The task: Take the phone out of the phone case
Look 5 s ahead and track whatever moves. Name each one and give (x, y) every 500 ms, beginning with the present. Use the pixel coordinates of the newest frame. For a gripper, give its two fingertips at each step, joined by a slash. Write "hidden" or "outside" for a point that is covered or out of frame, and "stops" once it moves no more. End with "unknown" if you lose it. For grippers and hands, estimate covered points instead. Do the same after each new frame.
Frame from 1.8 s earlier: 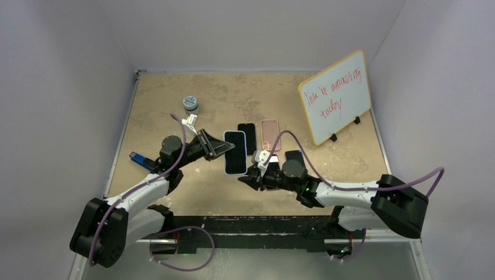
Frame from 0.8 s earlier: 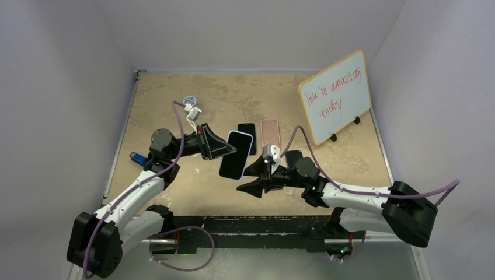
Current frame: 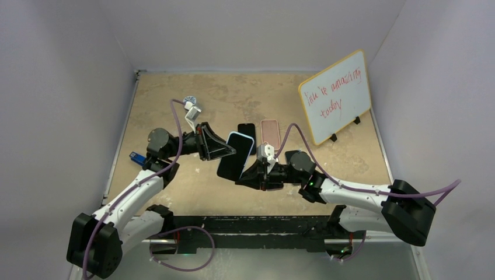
black phone: (235, 156) (235, 152) (237, 153) (241, 155) (244, 158) (247, 162) (248, 166) (248, 165) (248, 163) (245, 166) (242, 165)
light blue phone case: (235, 156) (235, 152) (237, 153) (241, 155) (244, 158) (247, 162) (248, 166) (248, 165) (248, 163) (246, 166) (242, 165)
robot's left gripper: (236, 148)/(236, 149) (235, 145)/(235, 146) (237, 147)/(237, 148) (242, 150)/(242, 151) (245, 153)/(245, 153) (247, 160)/(247, 160) (250, 159)/(250, 159) (249, 160)/(249, 160) (249, 158)/(249, 157) (247, 165)/(252, 164) (236, 162)/(247, 162)
robot's right gripper: (235, 181)/(235, 179) (236, 172)/(237, 171) (237, 173)/(237, 172) (243, 176)/(243, 174) (246, 178)/(246, 176) (251, 171)/(252, 170) (251, 173)/(251, 172) (250, 174)/(253, 172) (250, 173)/(254, 170) (247, 176)/(248, 176) (247, 173)/(247, 173)

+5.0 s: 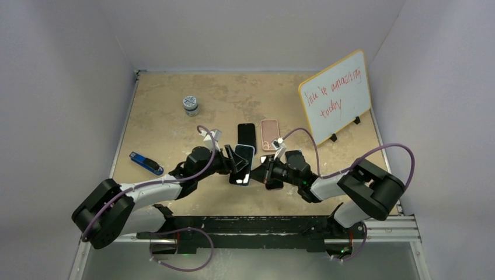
black phone: (241, 165) (237, 175) (237, 175) (236, 174) (236, 174) (235, 172) (233, 169) (232, 166) (229, 163) (213, 148) (212, 147)
light blue phone case: (242, 165) (238, 176) (237, 176) (237, 175) (237, 175) (236, 173) (236, 170) (235, 167) (232, 163) (226, 142) (226, 141)
robot's left gripper: (236, 162)/(247, 162) (215, 169)/(232, 170) (220, 169)/(238, 174) (227, 172)/(244, 181) (238, 177)/(249, 185) (237, 176)/(246, 184) (240, 177)/(243, 180) (234, 174)/(235, 175) (229, 165)/(231, 166) (212, 151)/(214, 152) (211, 150)/(213, 151)
robot's right gripper: (247, 173)/(247, 173) (244, 173)/(244, 173) (244, 173)/(244, 173) (244, 173)/(244, 173) (244, 174)/(244, 174) (243, 172)/(244, 172) (243, 169)/(243, 169) (242, 168)/(242, 168) (240, 167)/(240, 167) (234, 146)/(234, 146) (234, 143)/(235, 143)

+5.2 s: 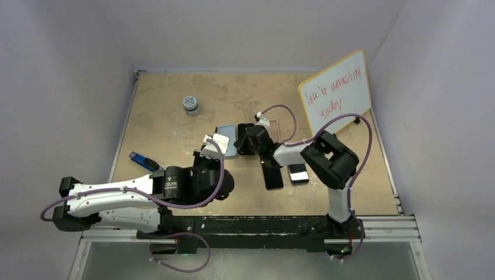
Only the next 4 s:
black phone: (213, 147) (218, 152) (231, 164) (242, 173) (248, 174) (250, 176) stops
robot's left gripper: (212, 151)/(213, 151) (216, 153)/(217, 153) (234, 163)/(235, 164) (246, 174)/(247, 176) (252, 185)/(253, 186) (256, 189)/(257, 192) (259, 188)/(263, 195) (255, 182)/(262, 193) (216, 141)/(239, 148)
robot's right gripper: (235, 144)/(236, 144) (233, 143)/(242, 146) (250, 144)/(266, 147) (290, 140)/(308, 146) (302, 143)/(321, 151) (304, 143)/(323, 151) (309, 145)/(328, 154) (318, 146)/(337, 156) (335, 145)/(353, 156)

